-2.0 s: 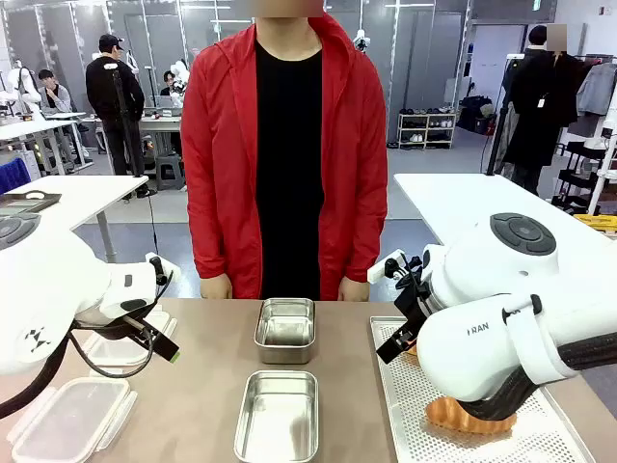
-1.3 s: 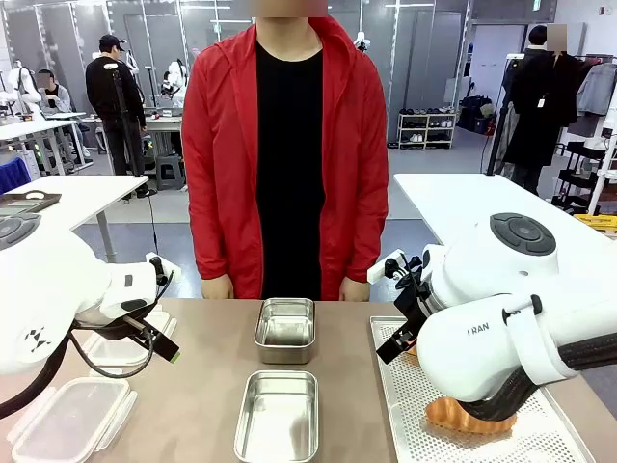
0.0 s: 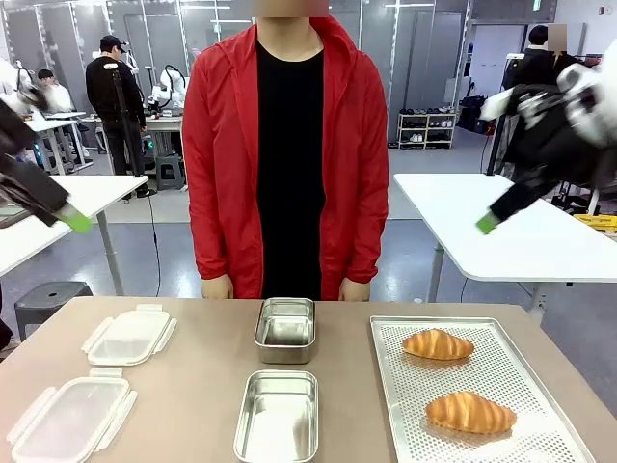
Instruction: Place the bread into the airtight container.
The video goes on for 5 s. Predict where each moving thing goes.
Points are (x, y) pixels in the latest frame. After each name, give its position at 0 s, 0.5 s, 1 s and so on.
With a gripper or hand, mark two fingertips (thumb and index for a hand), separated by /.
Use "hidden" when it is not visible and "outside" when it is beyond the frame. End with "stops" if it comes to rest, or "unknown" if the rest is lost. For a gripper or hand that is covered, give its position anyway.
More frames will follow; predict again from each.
robot's left gripper: (82, 231)/(59, 225) outside outside stops
robot's right gripper: (518, 208)/(490, 226) outside outside outside (536, 242)/(559, 289) (497, 306)/(513, 354) (472, 329)/(484, 373) (463, 353)/(471, 394) (459, 370)/(466, 410) (464, 387)/(471, 426) (464, 402)/(468, 431)

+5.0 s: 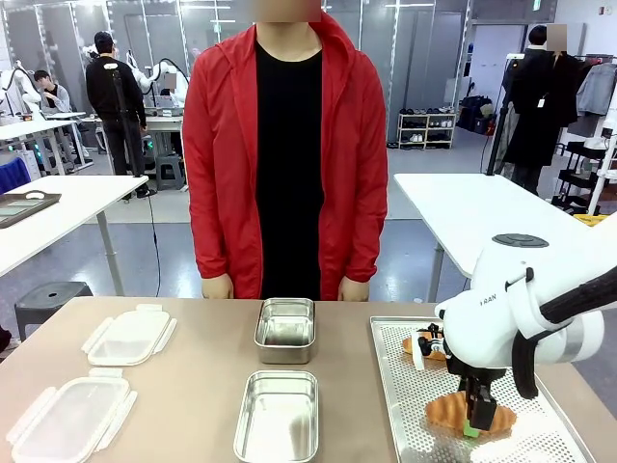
large croissant: (470, 413) (470, 409) (489, 369) (396, 348) (331, 352) (284, 372) (287, 377) (293, 390) (290, 401) (282, 412) (281, 423)
robot's right gripper: (464, 402)/(468, 431) (465, 406)/(467, 425) (479, 373)/(483, 389) (401, 342)/(401, 358) (305, 362)/(300, 379) (286, 374)/(281, 392) (287, 374)/(281, 391) (301, 396)/(285, 408) (298, 404)/(278, 408) (303, 403)/(255, 409) (302, 402)/(252, 408)

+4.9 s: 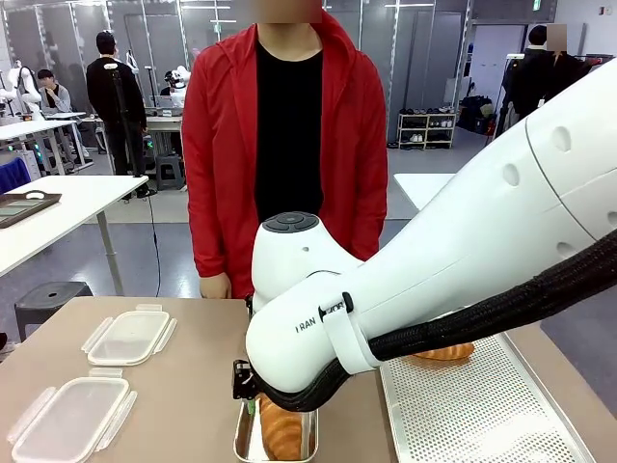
large translucent plastic lid: (73, 419) (73, 419) (73, 419) (73, 419) (73, 419) (73, 419) (70, 420) (83, 421) (238, 396) (277, 408) (277, 414)
hand on the left: (229, 299)/(222, 308) (232, 298)/(224, 307) (234, 298)/(227, 307) (235, 296)/(227, 305) (226, 291)/(220, 299) (218, 286)/(213, 293) (175, 348)/(154, 357) (136, 391)/(103, 404) (211, 372)/(196, 391) (239, 389)/(223, 410) (247, 396)/(234, 414)
hand on the right: outside outside outside outside outside (338, 282)/(336, 293) (336, 304)/(333, 318) (333, 332)/(328, 349) (326, 370)/(331, 398) (318, 395)/(332, 421) (317, 401)/(326, 427)
robot's right gripper: (301, 403)/(253, 409) (303, 404)/(252, 409) (303, 403)/(252, 409) (303, 403)/(252, 409) (320, 353)/(267, 362) (422, 290)/(366, 302) (590, 242)/(540, 255) outside outside/(614, 258) (532, 259)/(519, 275) (531, 247)/(513, 264)

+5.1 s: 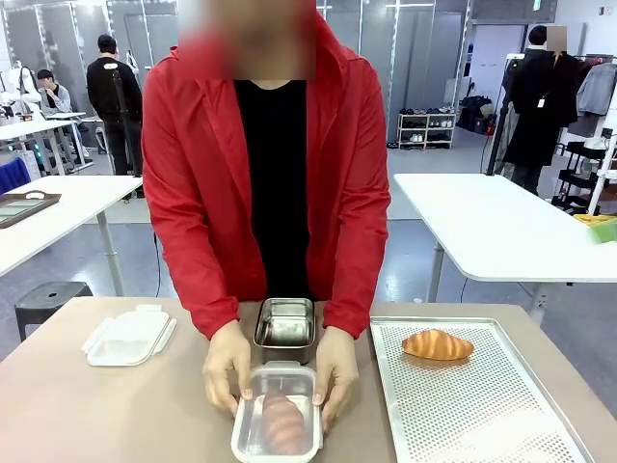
hand on the left: (248, 396)/(236, 414) (250, 397)/(233, 420) (269, 424)/(271, 461) (268, 430)/(257, 449) (236, 329)/(233, 346) (245, 288)/(240, 293) (253, 287)/(250, 291) (241, 293)/(243, 295) (224, 298)/(227, 301) (204, 297)/(201, 304) (208, 297)/(203, 305)
hand on the right: (317, 401)/(324, 427) (311, 388)/(324, 421) (272, 388)/(277, 400) (312, 327)/(316, 348) (416, 272)/(426, 284) (385, 281)/(388, 288) (382, 301)/(388, 310) (365, 300)/(371, 310) (341, 299)/(348, 309) (324, 299)/(331, 309) (323, 299)/(330, 309)
robot's right gripper: (602, 226)/(579, 239) outside outside outside outside outside (539, 227)/(540, 269) (490, 263)/(491, 301) (489, 265)/(489, 302) (473, 279)/(474, 314) (443, 307)/(446, 340)

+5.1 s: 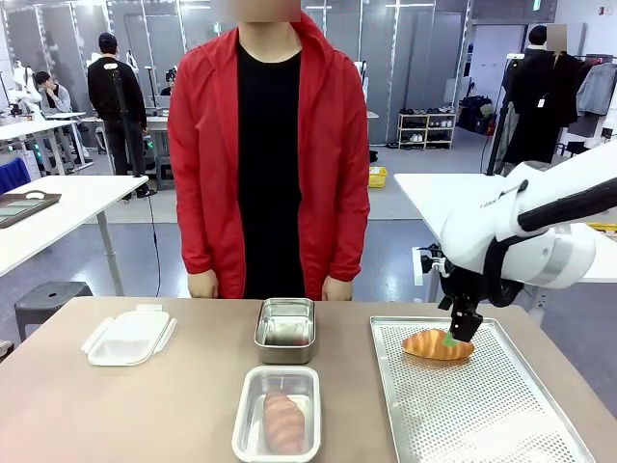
small croissant: (438, 344) (438, 344) (438, 344) (438, 346) (438, 340) (438, 323) (424, 302) (384, 285) (345, 281) (315, 284) (312, 285)
hand on the left: (212, 297)/(207, 305) (229, 297)/(223, 306) (236, 296)/(229, 305) stops
hand on the right: (325, 299)/(332, 309) (339, 299)/(346, 309) (345, 299)/(352, 309) stops
robot's right gripper: (443, 311)/(447, 344) (439, 326)/(446, 357) (439, 332)/(447, 363) (436, 336)/(442, 361) (436, 343)/(439, 355) (437, 327)/(439, 335) (427, 294)/(429, 303) (380, 279)/(380, 287) (325, 275)/(324, 283) (309, 281)/(307, 289) (312, 280)/(310, 288)

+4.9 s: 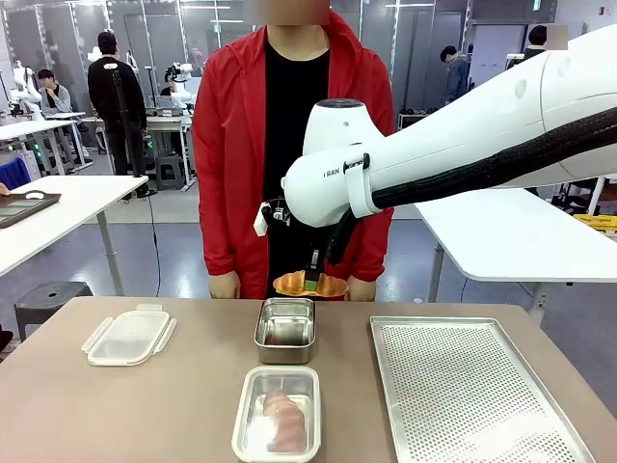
small croissant: (310, 285) (316, 289) (309, 296) (297, 305) (290, 317) (287, 328) (289, 332) stops
small translucent plastic lid: (130, 337) (130, 337) (130, 337) (130, 337) (130, 337) (130, 337) (130, 337) (130, 337) (130, 337) (164, 326) (222, 309)
hand on the left: (238, 296)/(230, 306) (239, 296)/(231, 306) (239, 296)/(231, 306) (238, 296)/(230, 306) (237, 296)/(229, 306) (235, 296)/(227, 306) (234, 296)/(226, 306) (232, 296)/(224, 306) (228, 296)/(220, 306) (232, 292)/(225, 302) (243, 285)/(235, 296)
hand on the right: (346, 299)/(353, 309) (346, 299)/(353, 309) (346, 299)/(353, 309) (346, 299)/(353, 309) (345, 299)/(351, 309) (344, 299)/(350, 309) (342, 299)/(349, 309) (340, 299)/(347, 309) (337, 299)/(344, 309) (333, 295)/(341, 305) (328, 288)/(337, 300)
robot's right gripper: (312, 280)/(310, 288) (316, 284)/(313, 292) (317, 297)/(308, 303) (298, 302)/(287, 304) (300, 315)/(276, 318) (302, 312)/(268, 316) (304, 311)/(265, 315) (304, 311)/(265, 315) (303, 302)/(263, 305) (333, 250)/(290, 245) (444, 209)/(399, 203)

